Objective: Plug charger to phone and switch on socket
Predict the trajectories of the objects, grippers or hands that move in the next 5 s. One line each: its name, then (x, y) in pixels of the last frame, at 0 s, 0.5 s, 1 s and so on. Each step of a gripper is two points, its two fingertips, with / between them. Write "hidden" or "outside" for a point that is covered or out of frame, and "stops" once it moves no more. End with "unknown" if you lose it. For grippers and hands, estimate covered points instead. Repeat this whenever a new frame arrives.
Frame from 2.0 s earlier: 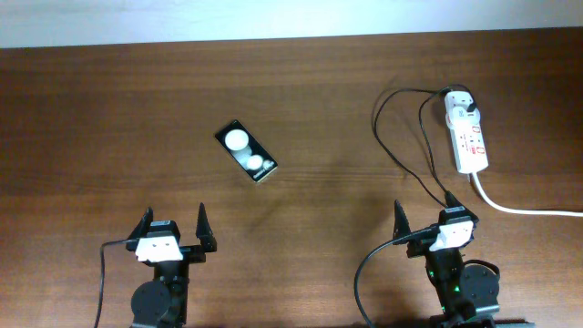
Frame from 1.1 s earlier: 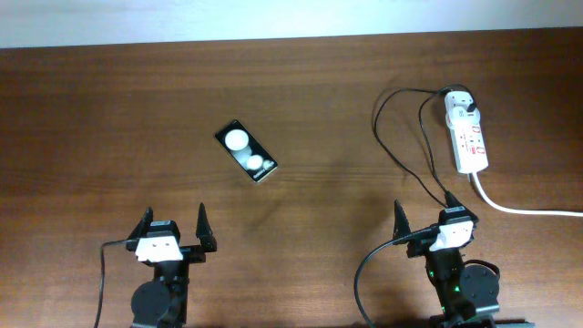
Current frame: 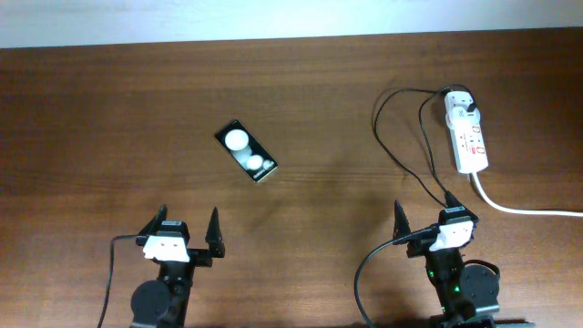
robot's left gripper: (165, 207)/(213, 208) (148, 224)/(203, 229) (177, 228)/(227, 241) (219, 234)/(259, 237) (174, 196)/(219, 173) (168, 154)/(212, 127) (166, 153)/(210, 126) (210, 140)/(248, 118) (230, 162)/(259, 137) (234, 161)/(257, 144) (230, 160)/(257, 148)

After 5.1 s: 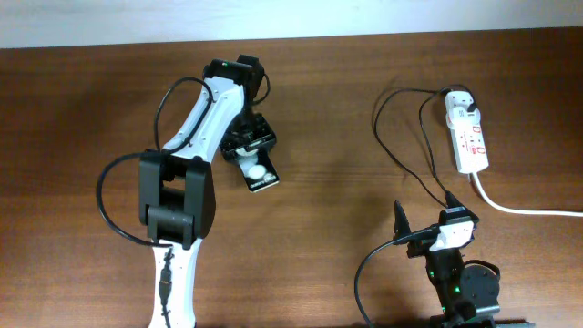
black smartphone: (252, 160) (244, 157) (231, 155) (207, 193) (240, 189) (265, 188) (265, 188) (270, 182) (301, 179) (285, 164) (292, 167)
robot's left gripper: (238, 163)/(265, 152) (233, 158)/(262, 147) (212, 131)/(247, 124) (187, 196)/(225, 190) (222, 194)/(250, 175) (252, 194)/(280, 177) (252, 194)/(280, 177) (252, 180)/(277, 160) (292, 189)/(307, 163) (277, 174)/(288, 147) (288, 177)/(293, 149)

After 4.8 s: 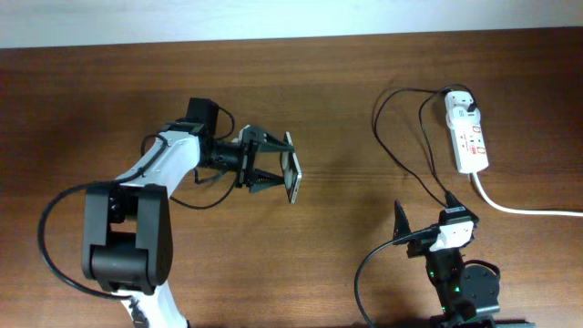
black smartphone: (291, 168) (292, 167) (292, 167) (292, 167) (291, 168) (290, 169) (290, 169) (288, 172) (289, 177) (317, 171) (316, 182)
robot's left gripper: (287, 178)/(293, 150) (288, 177)/(293, 149) (288, 177)/(293, 149) (287, 177)/(293, 150) (286, 178)/(293, 151) (287, 179)/(293, 150) (286, 179)/(293, 150) (283, 181)/(291, 153) (281, 181)/(290, 153) (260, 163)/(269, 132) (144, 239)/(191, 224)
robot's right gripper: (398, 202)/(446, 193) (398, 202)/(446, 193) (357, 244)/(361, 238) (356, 228)/(376, 214) (288, 189)/(332, 173) (277, 178)/(306, 171) (284, 178)/(297, 175) (288, 181)/(297, 178) (284, 178)/(291, 178) (327, 172)/(327, 172) (319, 193)/(319, 193)

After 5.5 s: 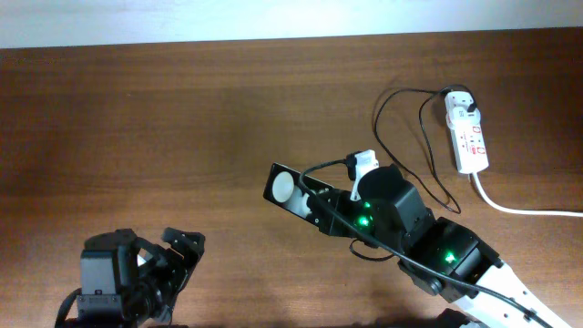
black smartphone: (306, 198) (300, 186) (283, 177) (294, 170) (294, 161) (263, 163) (235, 173) (231, 184) (231, 186) (234, 197) (233, 221)
robot's left gripper: (180, 279)/(201, 236) (193, 258)/(211, 218) (206, 254)/(224, 212) (239, 210)/(257, 196) (210, 213)/(229, 201) (225, 200)/(222, 180) (216, 194)/(200, 164) (231, 188)/(221, 162) (227, 180)/(221, 164) (229, 181)/(229, 180) (229, 216)/(230, 215)
robot's right gripper: (312, 201)/(312, 201) (316, 194)/(317, 194) (290, 179)/(291, 179) (302, 178)/(302, 178) (305, 163)/(305, 163) (283, 167)/(283, 167) (243, 183)/(243, 183) (242, 188)/(242, 188) (246, 191)/(246, 191) (251, 195)/(255, 201) (302, 226)/(341, 235)

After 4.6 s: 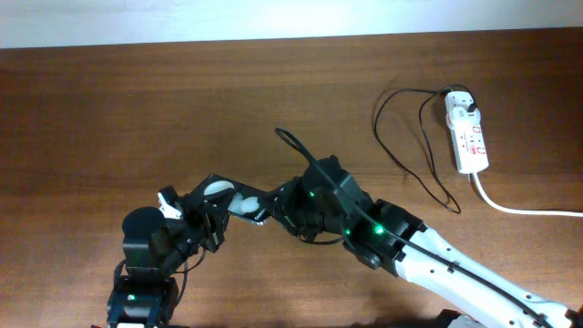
black smartphone: (235, 200) (238, 211) (266, 184) (296, 194) (299, 200) stops
black charger cable: (420, 140) (420, 140) (420, 140) (420, 140) (420, 140) (420, 140) (420, 141) (420, 142) (404, 164) (404, 155) (402, 157)
robot's left gripper: (232, 192)/(232, 191) (237, 210)/(237, 209) (265, 175)/(265, 175) (300, 185)/(300, 184) (305, 194)/(305, 194) stops
robot's right gripper: (260, 200)/(267, 207) (314, 223)/(358, 234) (325, 227)/(369, 241) (384, 222)/(422, 253) (384, 222)/(422, 253) (381, 209)/(417, 240) (378, 104)/(422, 120) (372, 106)/(387, 112) (319, 167)/(333, 164) (350, 105)/(385, 117) (347, 117)/(353, 117)

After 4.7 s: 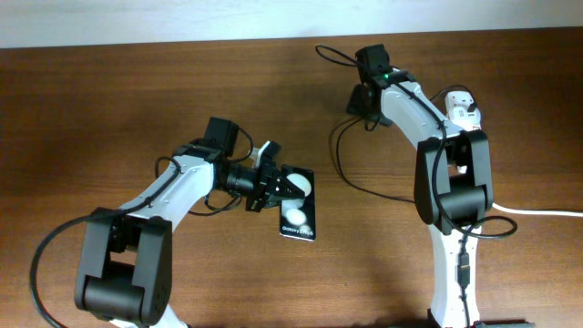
black smartphone: (298, 202) (298, 202) (298, 197) (284, 154) (270, 119) (269, 116) (268, 112) stops
black charger cable: (404, 155) (402, 158) (406, 160) (410, 174) (405, 186) (398, 185) (391, 185) (387, 185) stops
robot's left gripper: (303, 196)/(303, 195) (303, 196)/(303, 195) (303, 196)/(303, 195) (307, 132)/(308, 132) (284, 108)/(284, 107) (271, 102)/(271, 102) (270, 103)/(270, 102) (270, 104)/(270, 103) (269, 103)/(269, 103) (267, 101)/(267, 100) (271, 105)/(271, 105)
robot's right gripper: (356, 106)/(380, 114) (335, 120)/(351, 118) (345, 123)/(345, 123) (357, 143)/(358, 143) (319, 177)/(319, 177) (308, 176)/(308, 176) (296, 168)/(297, 168) (294, 167)/(294, 167) (293, 165)/(293, 165) (288, 160)/(289, 159) (286, 165)/(286, 165)

